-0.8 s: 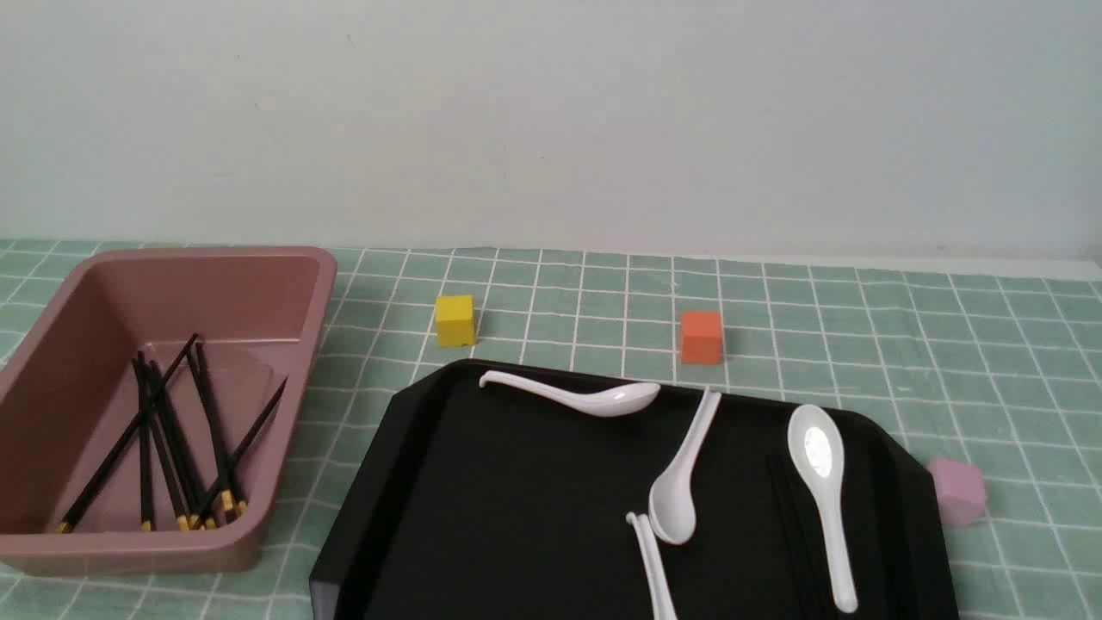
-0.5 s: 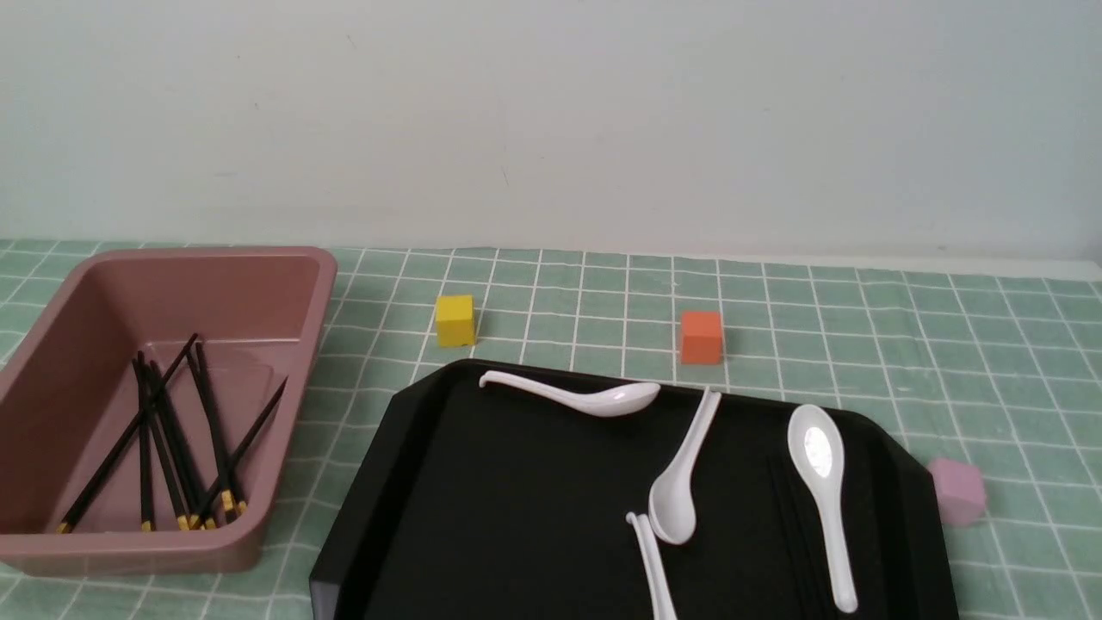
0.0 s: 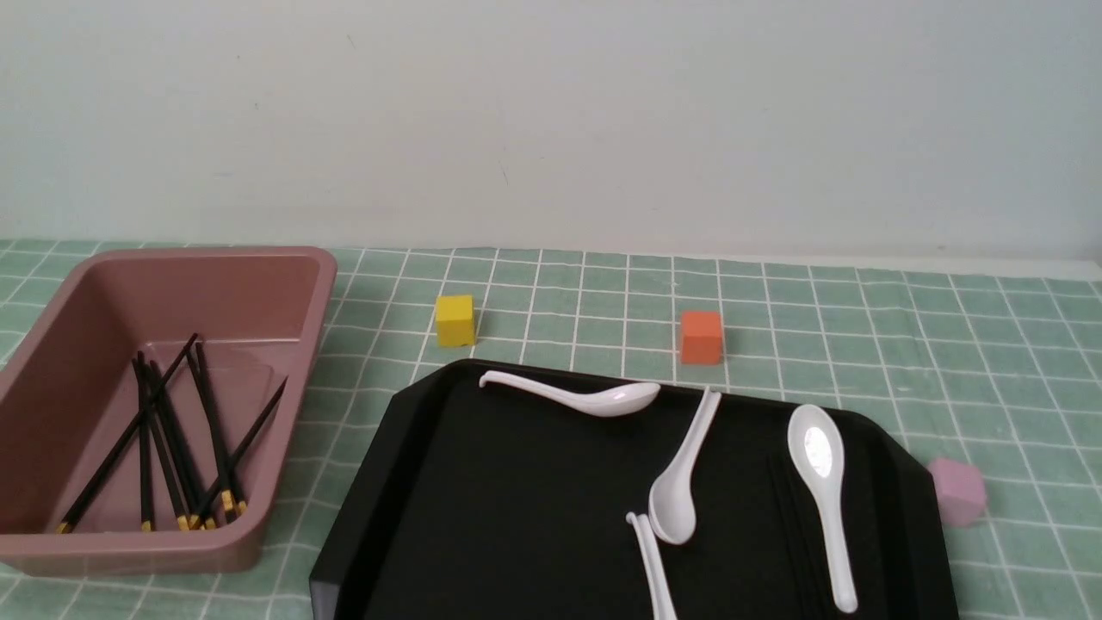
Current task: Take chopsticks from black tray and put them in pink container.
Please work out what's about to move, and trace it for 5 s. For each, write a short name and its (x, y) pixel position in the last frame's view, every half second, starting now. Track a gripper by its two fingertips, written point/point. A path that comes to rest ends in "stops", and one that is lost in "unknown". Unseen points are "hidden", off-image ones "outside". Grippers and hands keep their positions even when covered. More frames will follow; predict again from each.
black chopsticks: (797, 549) (797, 549) (797, 549) (797, 549) (797, 549) (797, 549) (797, 549) (797, 549) (797, 549) (797, 549) (644, 417)
robot's right gripper: outside outside outside outside (1091, 578)/(1093, 579) outside outside outside outside outside (808, 585)/(828, 585)

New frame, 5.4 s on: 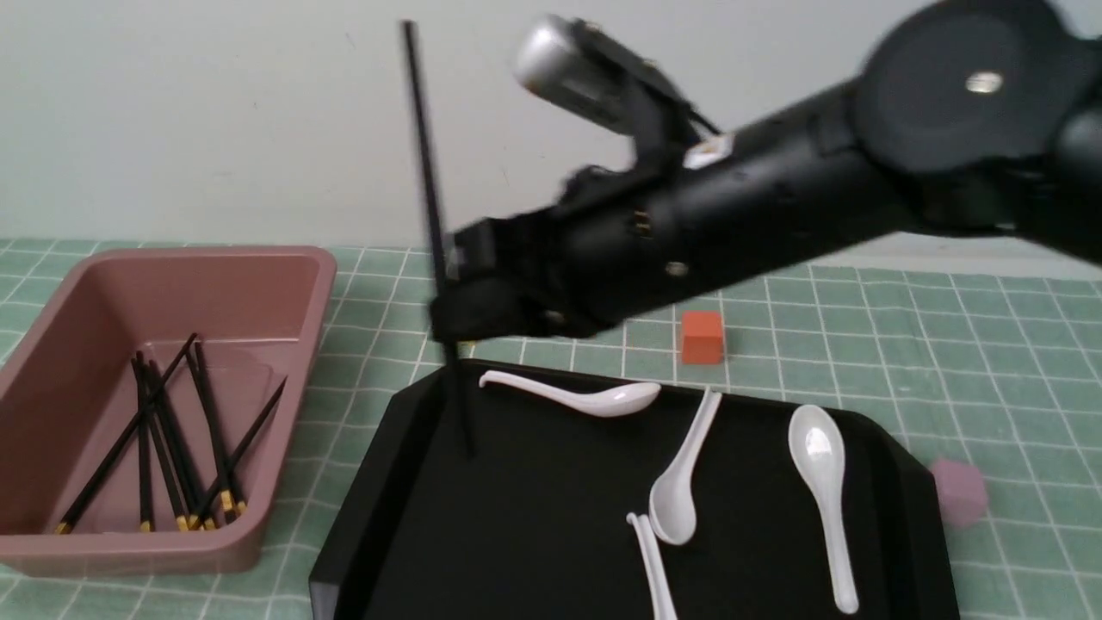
black chopsticks: (439, 239) (112, 320) (115, 433) stops
robot's right gripper: (437, 319)/(454, 321) (107, 380)/(126, 377) (181, 423)/(209, 411) (473, 218)/(474, 218) (1029, 277)/(1030, 275) (965, 476)/(967, 474) (959, 489)/(963, 485) (1054, 479)/(1061, 473) outside outside outside

